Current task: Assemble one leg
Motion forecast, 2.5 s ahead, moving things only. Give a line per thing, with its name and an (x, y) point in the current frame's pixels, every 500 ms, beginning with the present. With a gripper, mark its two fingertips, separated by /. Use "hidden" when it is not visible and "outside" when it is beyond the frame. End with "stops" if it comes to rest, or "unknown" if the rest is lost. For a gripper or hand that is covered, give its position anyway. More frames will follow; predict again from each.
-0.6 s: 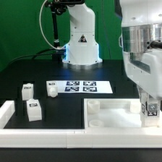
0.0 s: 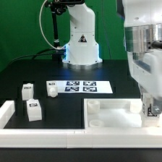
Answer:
gripper: (147, 103)/(157, 111) (140, 104)/outside (135, 107)/outside (145, 107)/(158, 108) (149, 105)/(157, 109) (155, 106)/(155, 111)

